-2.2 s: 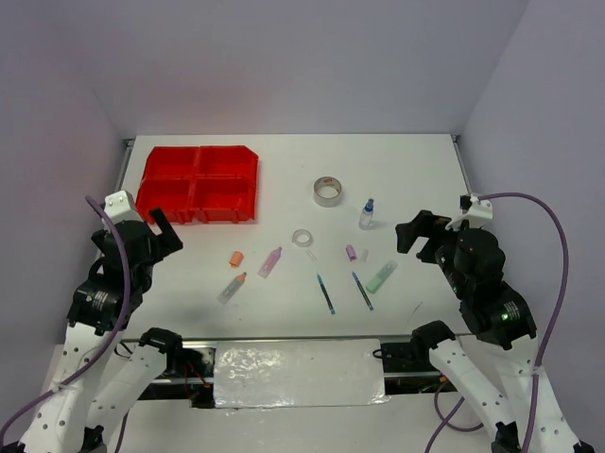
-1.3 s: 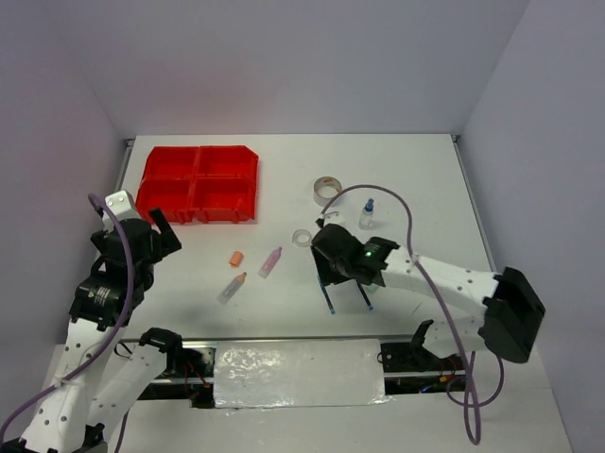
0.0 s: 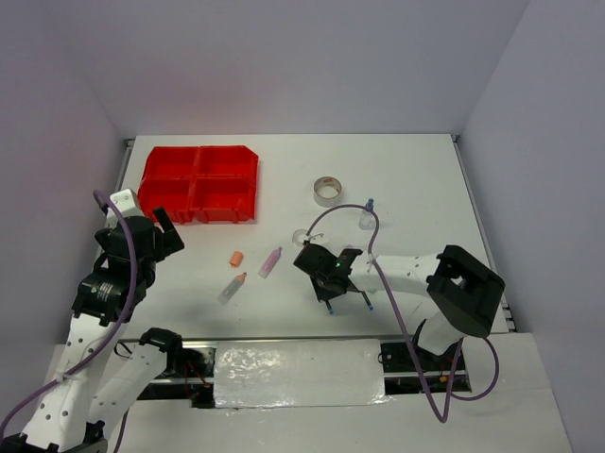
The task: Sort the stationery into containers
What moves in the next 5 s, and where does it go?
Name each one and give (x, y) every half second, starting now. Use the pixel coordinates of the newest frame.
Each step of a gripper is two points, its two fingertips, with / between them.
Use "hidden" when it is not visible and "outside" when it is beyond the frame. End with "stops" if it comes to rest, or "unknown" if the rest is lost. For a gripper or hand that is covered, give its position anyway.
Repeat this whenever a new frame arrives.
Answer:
teal pen: (324, 294) (337, 271) (354, 273) (370, 275) (375, 276) (367, 279) (358, 282) (326, 282) (301, 279) (304, 273) (309, 271)
clear cap of teal pen: hidden (311, 255) hidden hidden hidden hidden hidden hidden (298, 225) (304, 226) (306, 227)
robot's left gripper: (136, 245)/(172, 229) (173, 242)/(205, 225) (295, 245)/(323, 236) (301, 254)/(317, 248) (302, 256)/(315, 251) (306, 257)/(312, 254) (301, 268)/(307, 266) (284, 234)/(290, 232) (296, 224)/(301, 224) (303, 226)/(307, 227) (303, 227)/(308, 228)
robot's right gripper: (325, 294)/(325, 294) (335, 273)/(335, 273) (377, 271)/(377, 271) (378, 274)/(378, 274) (376, 276)/(376, 276) (376, 277)/(376, 277) (359, 281)/(359, 280) (314, 289)/(314, 289) (300, 279)/(300, 279) (304, 273)/(304, 273) (308, 271)/(308, 271)

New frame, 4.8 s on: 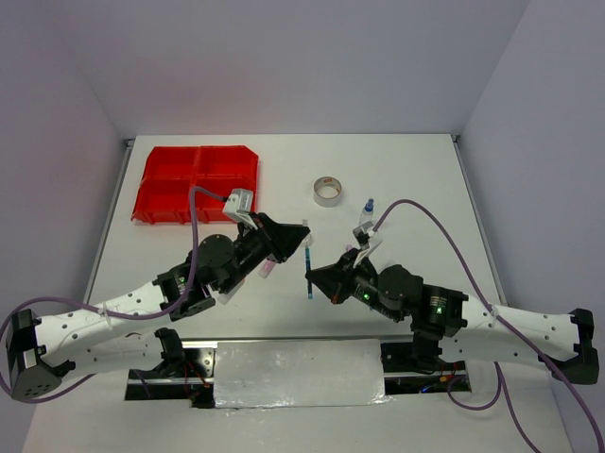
teal pen: (308, 272) (310, 270) (314, 267) (319, 260) (314, 253) (310, 250) (312, 256) (312, 257) (310, 256) (308, 255) (306, 252)
robot's left gripper: (303, 226)/(308, 227) (306, 229)/(311, 229) (311, 232)/(316, 233) (316, 229)/(320, 231) (310, 232)/(322, 238) (315, 238)/(316, 238) (317, 246)/(317, 247) (310, 236)/(322, 259) (300, 224)/(320, 249) (294, 212)/(315, 228) (302, 218)/(313, 226)
robot's right gripper: (307, 271)/(308, 271) (309, 270)/(309, 270) (313, 267)/(313, 267) (318, 260)/(319, 260) (311, 254)/(311, 254) (306, 254)/(310, 251) (299, 260)/(305, 254) (298, 262)/(300, 259) (295, 262)/(297, 260) (293, 261)/(295, 258) (293, 255)/(296, 253)

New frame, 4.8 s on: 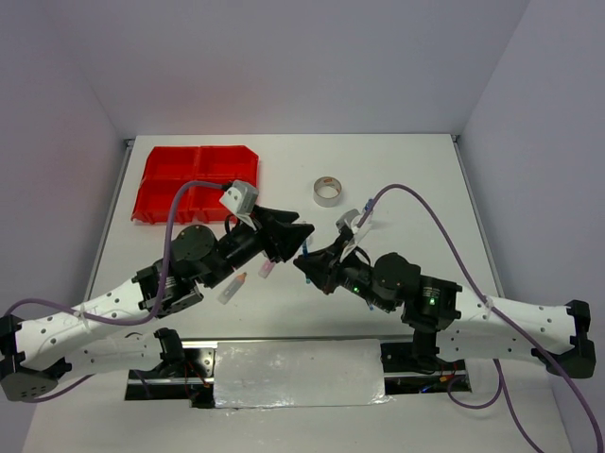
teal pen: (306, 255) (306, 248) (305, 237) (301, 223) (296, 238) (287, 252) (285, 251) (286, 249) (287, 245) (283, 239) (267, 230)
clear cap of teal pen: (304, 229) (303, 222) (298, 211) (288, 198) (283, 212) (279, 226) (280, 224) (281, 222) (279, 219) (272, 213) (262, 210)
robot's left gripper: (297, 214)/(314, 226) (310, 221)/(313, 224) (309, 211)/(312, 213) (303, 196)/(306, 199) (292, 207)/(295, 209) (282, 215)/(304, 229) (273, 208)/(291, 218) (284, 215)/(288, 217) (281, 205)/(285, 208) (277, 219)/(288, 223) (275, 221)/(276, 222)
robot's right gripper: (294, 258)/(296, 256) (294, 254)/(297, 251) (296, 236)/(299, 234) (291, 219)/(293, 215) (284, 238)/(286, 235) (273, 259)/(275, 256) (273, 256)/(275, 253) (274, 254)/(276, 251) (271, 237)/(274, 234) (267, 241)/(270, 238) (259, 245)/(268, 233)

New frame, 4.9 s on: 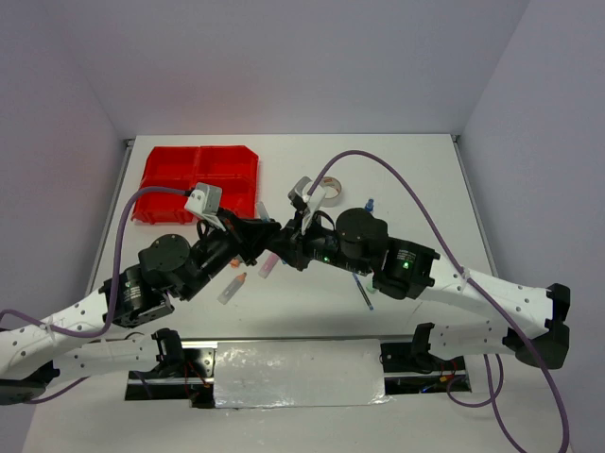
teal pen: (274, 237) (236, 202) (220, 184) (223, 183) (227, 193) stops
blue pen: (362, 291) (362, 291) (362, 291) (362, 291) (362, 291) (362, 291) (362, 291) (361, 291) (358, 293) (351, 301) (348, 304)
clear cap of teal pen: (262, 210) hidden hidden hidden hidden (211, 195) stops
robot's left gripper: (277, 221)/(278, 222) (231, 193)/(232, 192) (209, 171)/(211, 169) (211, 175)/(215, 170) (209, 186)/(222, 166) (191, 152)/(212, 127) (200, 238)/(229, 226) (191, 245)/(224, 241) (196, 247)/(228, 245) stops
robot's right gripper: (263, 241)/(265, 238) (281, 253)/(308, 230) (319, 253)/(345, 235) (322, 264)/(347, 245) (321, 261)/(347, 242) (335, 247)/(367, 243) (350, 271)/(368, 269) (352, 283)/(367, 281) (350, 287)/(360, 286) (339, 297)/(349, 295) (338, 298)/(348, 297)

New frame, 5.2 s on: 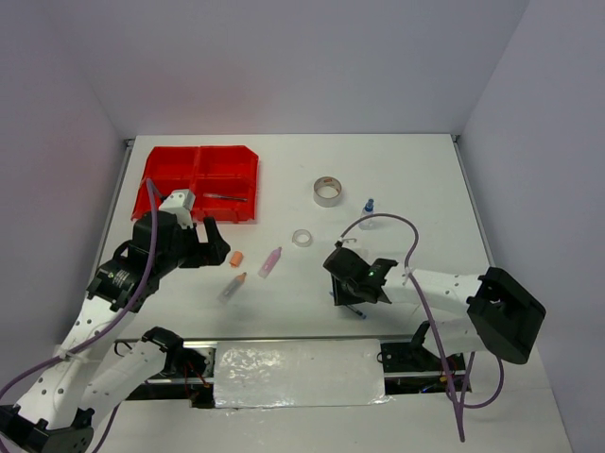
blue pen: (347, 305) (340, 314) (333, 316) (331, 317) (328, 318) (363, 293) (418, 258) (426, 263) (425, 266) (420, 267) (419, 267)
robot's left gripper: (197, 247)/(229, 246) (198, 247)/(231, 246) (198, 247)/(230, 246) (197, 247)/(229, 246) (197, 247)/(229, 246) (229, 235)/(259, 237) (342, 227)/(363, 235) (365, 239)/(380, 246) (359, 245)/(373, 252) (359, 247)/(372, 253) (360, 250)/(370, 254)
robot's right gripper: (336, 300)/(347, 299) (339, 307)/(343, 306) (328, 307)/(337, 306) (325, 314)/(335, 312) (327, 319)/(330, 319) (350, 288)/(352, 289) (415, 253)/(417, 255) (423, 260)/(425, 261) (420, 264)/(422, 265) (415, 265)/(417, 265) (415, 265)/(417, 265)

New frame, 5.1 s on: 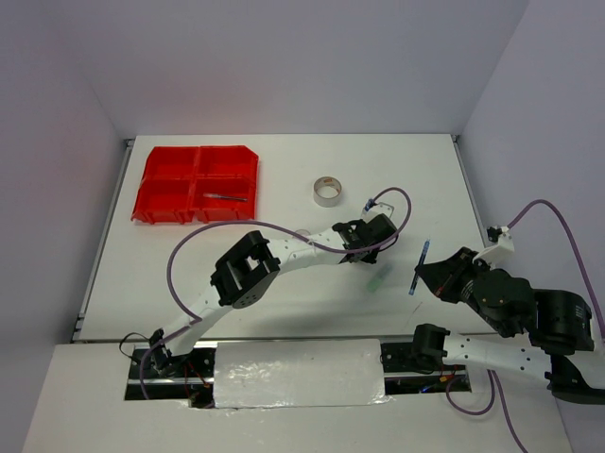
blue pen: (419, 267) (419, 267) (421, 267) (414, 266) (358, 262) (302, 258) (283, 259) (284, 254) (285, 250) stops
robot's left gripper: (360, 250)/(371, 254) (362, 251)/(368, 253) (361, 252)/(366, 254) (357, 244)/(363, 245) (299, 203)/(306, 203) (267, 196)/(272, 196) (276, 200)/(280, 202) (278, 205)/(282, 207) stops
robot's right gripper: (415, 265)/(417, 265) (416, 265)/(418, 265) (416, 265)/(419, 265) (417, 265)/(420, 266) (351, 267)/(354, 266) (290, 258)/(292, 256) (281, 259)/(283, 257) (283, 254)/(285, 253) (284, 252)/(286, 251) (285, 251)/(287, 249) (285, 247)/(287, 246)

